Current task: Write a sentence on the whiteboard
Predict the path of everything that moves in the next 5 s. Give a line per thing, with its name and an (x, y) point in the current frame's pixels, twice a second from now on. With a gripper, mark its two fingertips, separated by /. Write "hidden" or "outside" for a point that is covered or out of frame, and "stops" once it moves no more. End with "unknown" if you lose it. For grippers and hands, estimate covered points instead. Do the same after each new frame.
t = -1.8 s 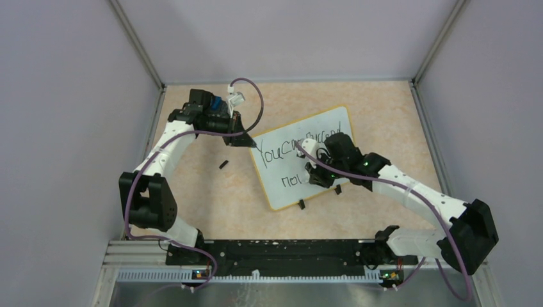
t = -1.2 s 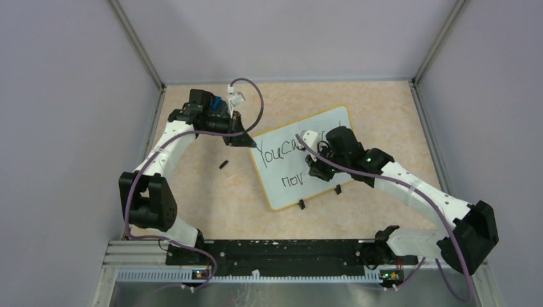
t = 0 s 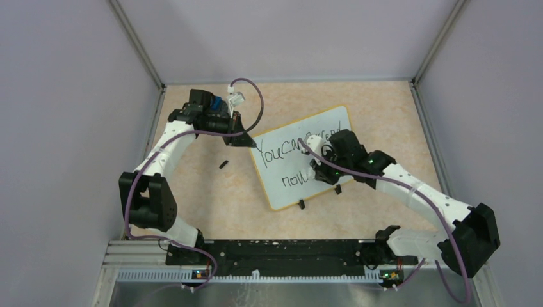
white marker: (315, 172) (316, 169) (318, 170) (319, 172) (317, 173) (311, 168) (310, 152) (312, 147) stops
robot's left gripper: (256, 144)/(256, 145) (256, 144)/(256, 145) (256, 144)/(256, 145) (256, 144)/(256, 145) (255, 145)/(256, 146) (250, 134)/(256, 141) (199, 120)/(211, 126) (210, 151)/(218, 157) (217, 159)/(224, 164) (223, 162)/(229, 166) (226, 165)/(226, 165)
robot's right gripper: (317, 176)/(317, 175) (316, 168)/(316, 167) (322, 175)/(322, 174) (321, 174)/(321, 173) (318, 177)/(318, 177) (310, 169)/(310, 168) (314, 148)/(314, 147) stops

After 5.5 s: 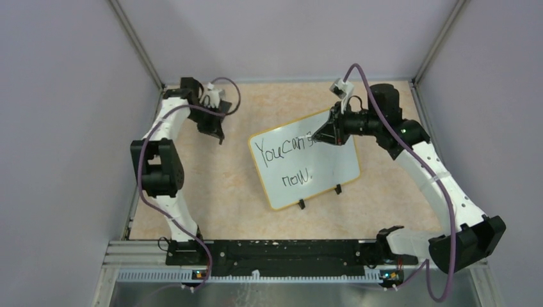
white marker: (313, 137) (306, 111) (293, 99) (275, 112) (265, 119) (263, 120) (261, 122) stops
black marker cap: (221, 140) (221, 106) (224, 89) (228, 91) (236, 94) (241, 98) (241, 98) (243, 100) (243, 102) (245, 106) (247, 106)
robot's left gripper: (222, 137)/(222, 137) (215, 85)/(215, 85) (224, 87)/(224, 87) (223, 85)/(223, 85) (236, 90)/(236, 90) (239, 94)/(239, 94) (239, 94)/(239, 94) (241, 95)/(241, 95) (242, 98)/(242, 98) (244, 102)/(244, 102) (246, 103)/(246, 103)
robot's right gripper: (313, 136)/(313, 135) (312, 100)/(313, 99) (300, 93)/(301, 92) (276, 116)/(277, 115) (265, 125)/(266, 124) (268, 122)/(269, 122) (265, 126)/(265, 125) (263, 128)/(263, 127) (263, 127)/(264, 127) (263, 128)/(264, 127) (260, 124)/(260, 123)

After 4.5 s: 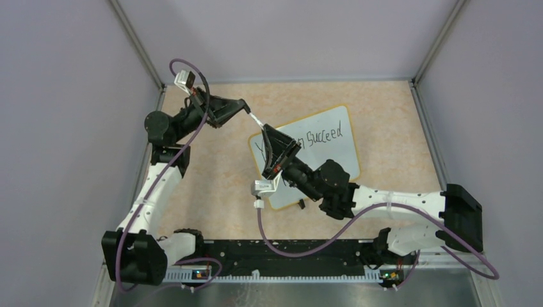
white marker: (260, 124) (260, 123) (261, 121) (262, 119) (262, 119) (264, 117) (267, 116) (272, 119) (285, 113) (289, 109) (294, 107)
black marker cap: (245, 106) (247, 106) (250, 106) (253, 105) (254, 104) (255, 102) (256, 102) (261, 106) (276, 98) (278, 94) (280, 93)
robot's left gripper: (244, 102)/(244, 102) (246, 103)/(246, 103) (249, 102)/(249, 102) (253, 102)/(253, 102) (255, 102)/(255, 102) (254, 100)/(254, 100) (256, 104)/(255, 102) (236, 88)/(237, 90) (243, 97)/(242, 104) (248, 91)/(244, 103) (249, 91)/(245, 104)
robot's right gripper: (263, 128)/(264, 127) (260, 123)/(260, 123) (259, 119)/(259, 119) (261, 119)/(261, 118) (262, 117)/(263, 117) (263, 116)/(263, 115) (266, 115)/(267, 115) (276, 114)/(276, 113) (286, 114)/(286, 114) (296, 115)/(297, 114) (296, 105)/(297, 104)

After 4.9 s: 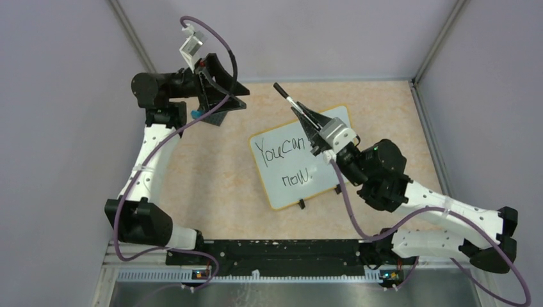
white marker: (294, 105) (293, 120) (293, 131) (292, 133) (292, 136) (294, 136) (293, 132) (266, 112) (220, 110) (210, 142) (214, 160)
black marker cap: (281, 91) (277, 109) (273, 125) (273, 128) (273, 131) (275, 131) (270, 127) (242, 113) (202, 116) (196, 148) (204, 169)
robot's left gripper: (249, 91)/(245, 104) (263, 102)/(257, 116) (272, 118)/(267, 128) (271, 129)/(271, 130) (273, 134)/(273, 134) (275, 135)/(275, 135) (275, 135)/(274, 135) (246, 117)/(246, 117) (181, 107)/(181, 107) (197, 155)/(198, 155) (207, 171)/(207, 170)
robot's right gripper: (295, 104)/(296, 103) (294, 120)/(295, 119) (291, 131)/(291, 130) (290, 133)/(291, 132) (290, 137)/(290, 135) (290, 137)/(290, 136) (290, 137)/(291, 135) (288, 137)/(300, 118) (310, 113)/(327, 99) (336, 110)/(350, 104) (343, 117)/(356, 113)

